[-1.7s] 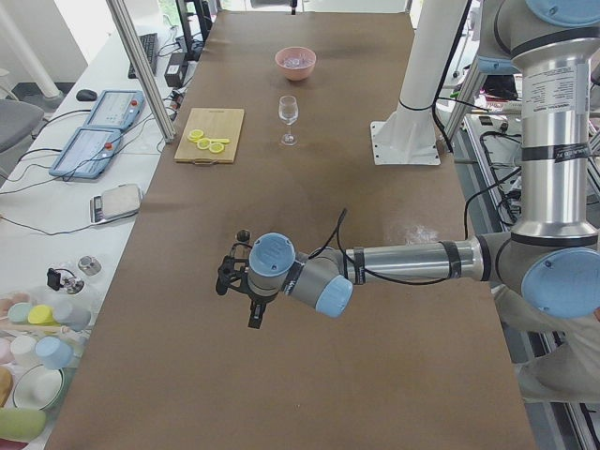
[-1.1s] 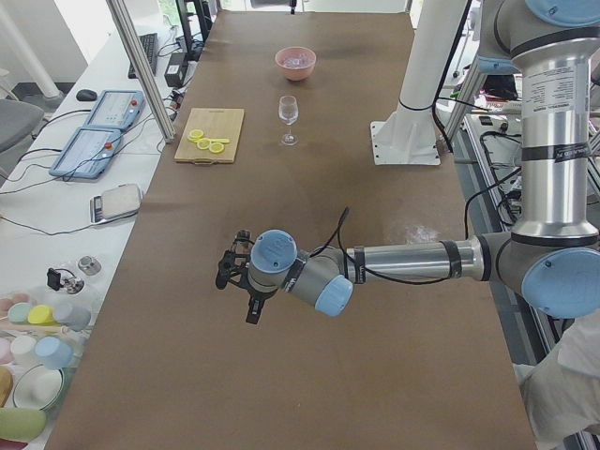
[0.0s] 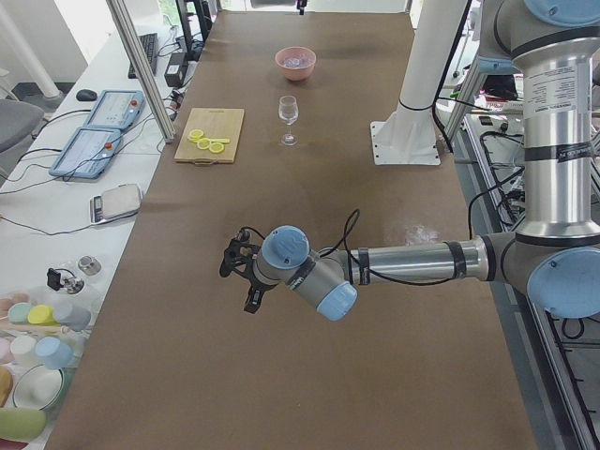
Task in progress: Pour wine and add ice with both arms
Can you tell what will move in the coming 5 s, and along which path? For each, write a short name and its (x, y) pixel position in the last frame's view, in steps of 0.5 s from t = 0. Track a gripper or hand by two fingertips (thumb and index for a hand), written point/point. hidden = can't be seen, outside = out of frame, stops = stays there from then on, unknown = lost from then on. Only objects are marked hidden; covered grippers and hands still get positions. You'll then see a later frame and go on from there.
robot's left gripper: (249, 303)/(260, 272) (241, 286)/(256, 257) (225, 281)/(245, 257) (228, 269)/(248, 247) (228, 271)/(247, 250) (236, 267)/(253, 246) (241, 260)/(257, 240) (238, 255)/(254, 235) stops

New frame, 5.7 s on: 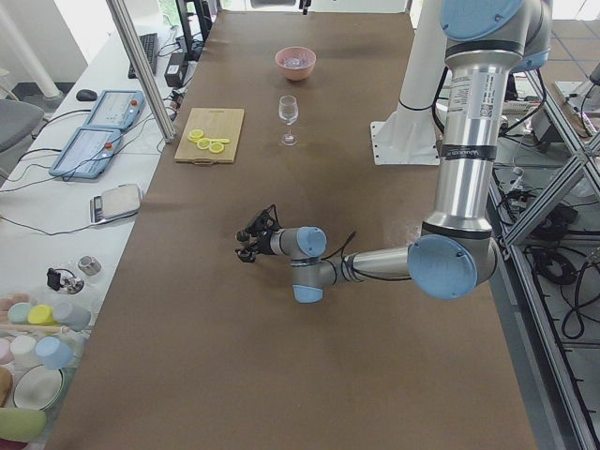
steel jigger: (247, 247) (246, 247) (246, 247) (246, 240) (246, 225) (245, 208) (244, 181) (250, 162) (255, 143) (260, 124) (266, 118)
robot's left gripper: (237, 251)/(250, 236) (238, 252)/(250, 236) (237, 253)/(250, 237) (240, 245)/(244, 239) (245, 233)/(248, 228) (247, 209)/(251, 204) (241, 175)/(245, 171) (238, 153)/(243, 152) (242, 133)/(247, 132) (256, 126)/(261, 124) (267, 116)/(272, 115)

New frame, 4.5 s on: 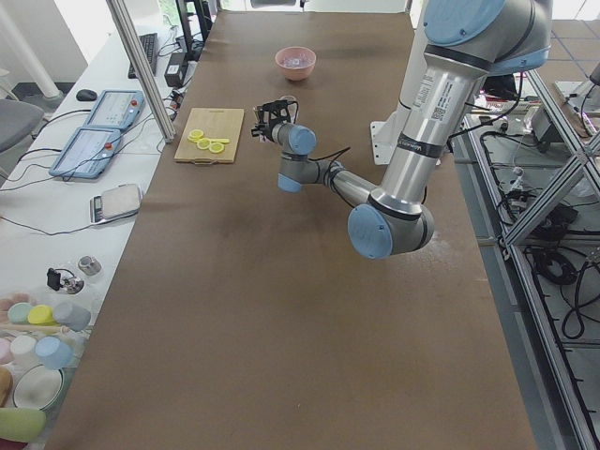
steel jigger: (260, 125) (266, 118) (272, 112) (275, 108) (274, 105) (273, 103) (271, 102) (267, 103) (265, 101) stops
robot's left gripper: (255, 126)/(260, 125) (267, 117)/(272, 116) (269, 111)/(274, 111) (272, 107)/(277, 108) (274, 102)/(278, 104) (269, 102)/(273, 104) (265, 102)/(268, 106) (262, 103)/(266, 107) (260, 98)/(263, 102) (256, 96)/(259, 101) (258, 93)/(260, 98)

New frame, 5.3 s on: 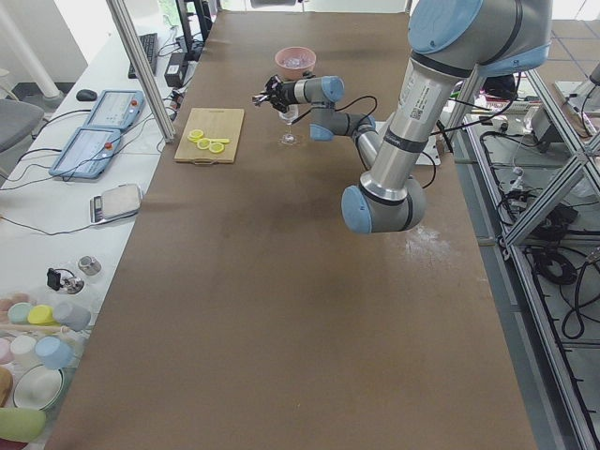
steel jigger: (266, 97) (258, 104) (249, 111) (236, 132) (218, 170) (201, 208) (190, 234) (189, 246) (194, 252) (198, 255) (202, 256)
robot's left gripper: (261, 94)/(263, 100) (260, 88)/(262, 93) (243, 100)/(246, 104) (235, 125)/(239, 125) (212, 166)/(216, 163) (198, 217)/(201, 212) (189, 248)/(191, 242) (190, 254)/(192, 248) (194, 261)/(195, 255) (197, 260)/(199, 255) (200, 261)/(201, 255)
robot's right gripper: (298, 3)/(300, 1) (298, 3)/(300, 1) (296, 3)/(298, 1) (294, 6)/(295, 4) (288, 13)/(291, 10) (288, 18)/(290, 14) (289, 23)/(290, 19) stops

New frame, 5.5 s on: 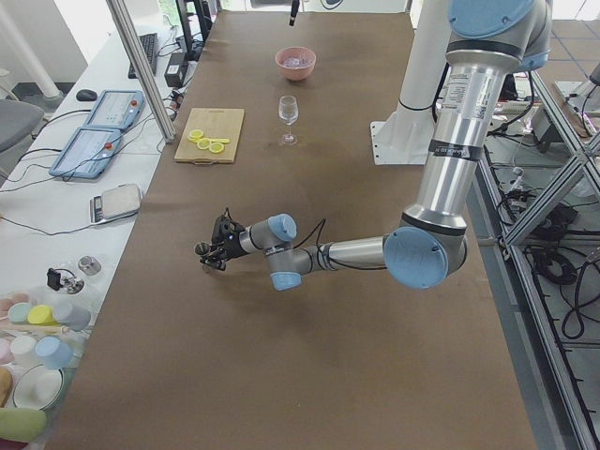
robot's left gripper: (202, 262)/(205, 252) (205, 262)/(209, 246) (217, 271)/(224, 247) (233, 272)/(240, 247) (234, 271)/(240, 243) stops
robot's right gripper: (290, 27)/(291, 23) (291, 26)/(292, 22) (291, 25)/(292, 22) (290, 27)/(291, 24) (295, 47)/(295, 41) (296, 60)/(296, 53) (294, 63)/(295, 57) stops

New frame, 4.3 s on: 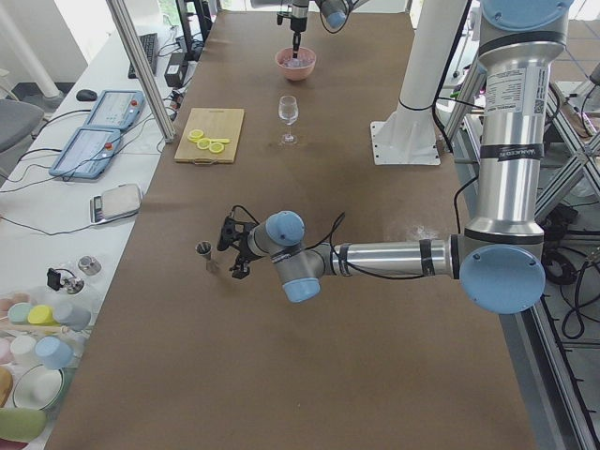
clear ice cube: (297, 64) (297, 64) (297, 64) (297, 64) (292, 63) (286, 63) (282, 68) (282, 82) (282, 94) (284, 103) (287, 111)
human hand: outside outside outside outside outside outside (540, 353)/(530, 365) (539, 344)/(526, 352) (539, 335)/(523, 341) (540, 328)/(525, 337) (541, 322)/(527, 333)
robot's right gripper: (293, 59)/(293, 59) (293, 62)/(293, 60) (294, 64)/(295, 57) (295, 65)/(296, 60) (295, 61)/(295, 59) (286, 54)/(287, 52) (276, 73)/(278, 72) (277, 90)/(279, 88) (280, 94)/(282, 92) (281, 89)/(287, 80) (276, 57)/(278, 48)

